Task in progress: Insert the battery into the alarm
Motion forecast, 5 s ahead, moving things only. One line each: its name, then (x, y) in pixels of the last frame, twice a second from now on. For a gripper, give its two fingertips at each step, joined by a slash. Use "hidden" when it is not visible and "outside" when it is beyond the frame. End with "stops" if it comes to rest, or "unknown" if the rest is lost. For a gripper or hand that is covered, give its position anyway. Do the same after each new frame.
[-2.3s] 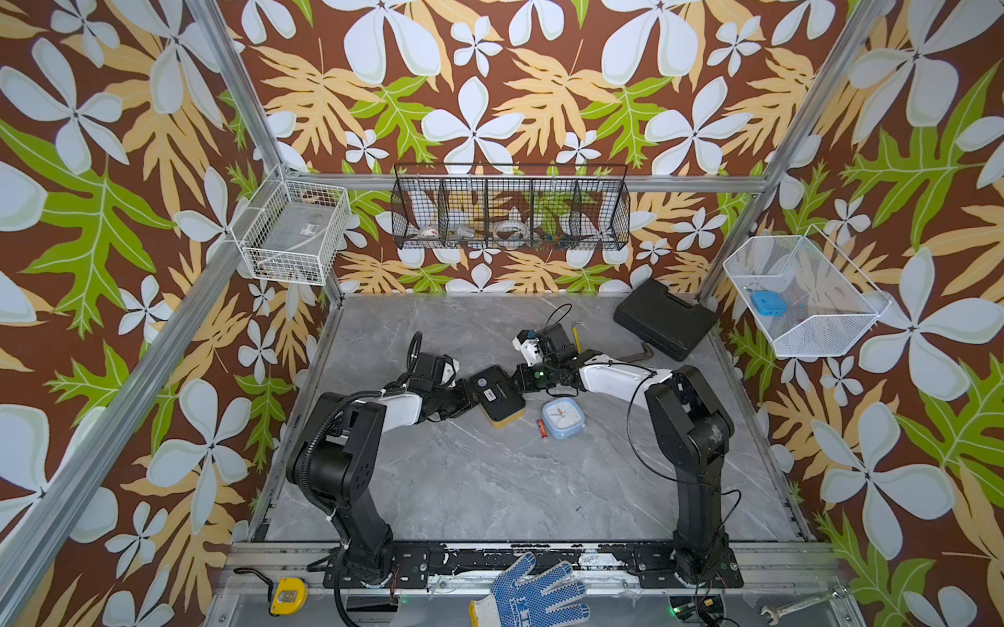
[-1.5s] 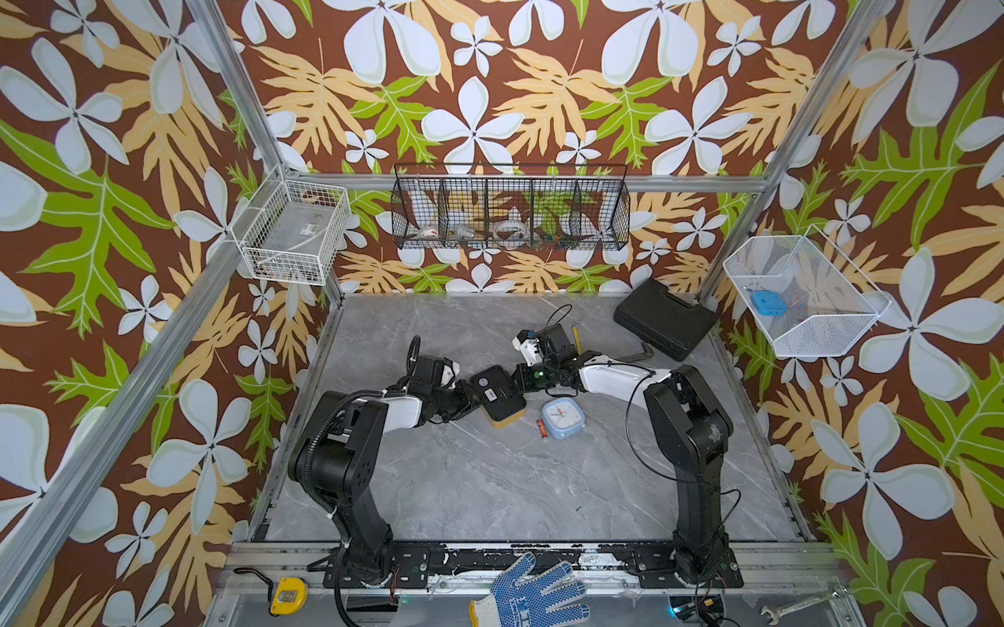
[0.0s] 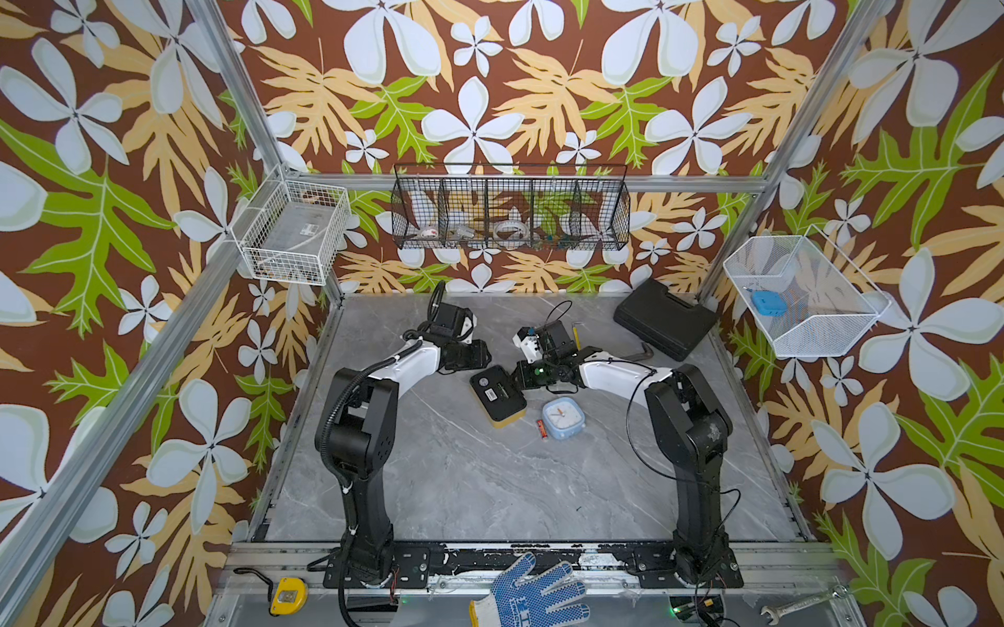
robot's left gripper: (476, 361)/(491, 359) (473, 371)/(489, 371) (472, 369)/(486, 369) (472, 361)/(488, 361) (466, 373)/(483, 371) (464, 381)/(480, 377) (465, 387)/(481, 383) (462, 392)/(479, 386) (469, 389)/(484, 383) (477, 375)/(489, 371) (473, 380)/(487, 375)

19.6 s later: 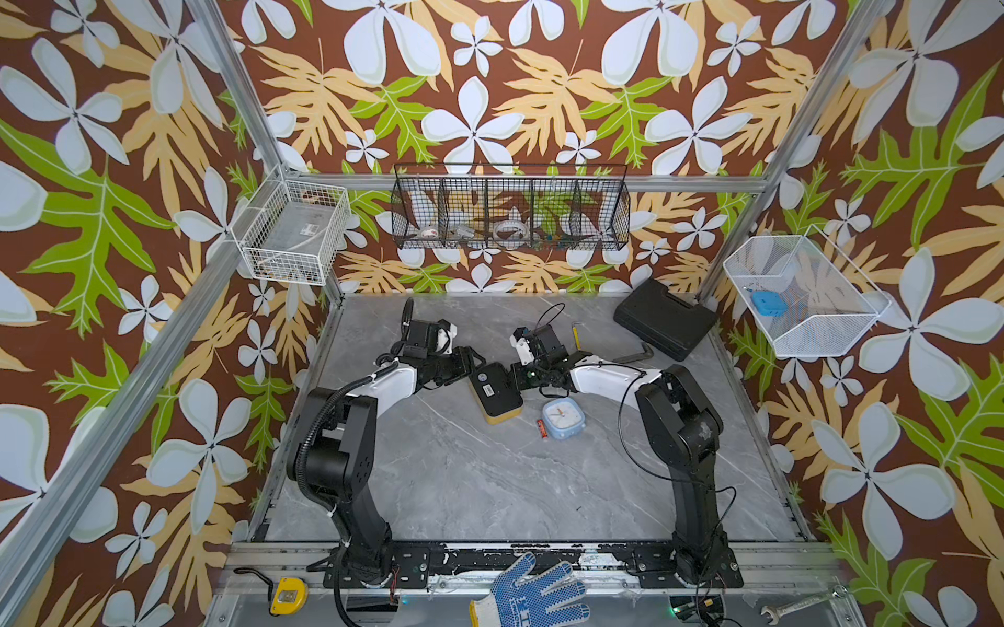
yellow alarm clock with black back: (496, 393) (494, 390) (492, 387) (490, 378) (478, 362) (472, 364) (469, 366) (465, 363) (462, 354) stops
robot's left gripper: (468, 370)/(485, 362) (465, 387)/(485, 376) (473, 390)/(486, 379) (473, 380)/(481, 372) (463, 360)/(471, 350) (455, 365)/(462, 353) (455, 369)/(461, 356) (451, 369)/(458, 355) (453, 367)/(460, 352) (438, 343)/(458, 330) (424, 337)/(452, 341)
robot's right gripper: (510, 381)/(512, 380) (506, 377)/(508, 377) (504, 376)/(506, 376) (503, 374)/(517, 373) (502, 381)/(518, 363) (487, 398)/(496, 372) (482, 388)/(489, 368) (483, 378)/(486, 371) (489, 381)/(499, 361) (490, 360)/(505, 340) (486, 356)/(497, 336)

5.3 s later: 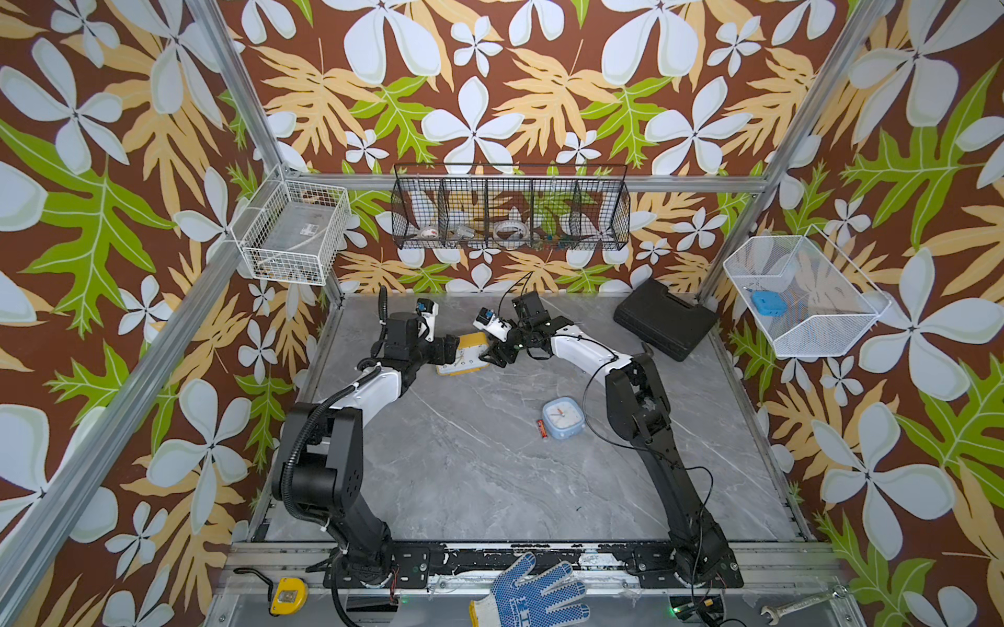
yellow alarm clock with black back: (461, 354) (458, 362) (456, 369) (455, 376) (459, 375) (464, 374) stops
robot's left gripper: (429, 337)/(457, 340) (430, 338)/(456, 339) (416, 343)/(443, 339) (418, 368)/(444, 361) (425, 375)/(448, 365) (431, 369)/(454, 359) (459, 359)/(482, 353) stops
robot's right gripper: (480, 358)/(489, 338) (476, 360)/(480, 348) (474, 362)/(478, 355) (474, 378)/(480, 377) (481, 366)/(495, 367) (503, 344)/(526, 337) (561, 416)/(571, 383) (571, 442)/(570, 406) (569, 446)/(567, 413) (566, 435)/(566, 410) (559, 422)/(562, 407)

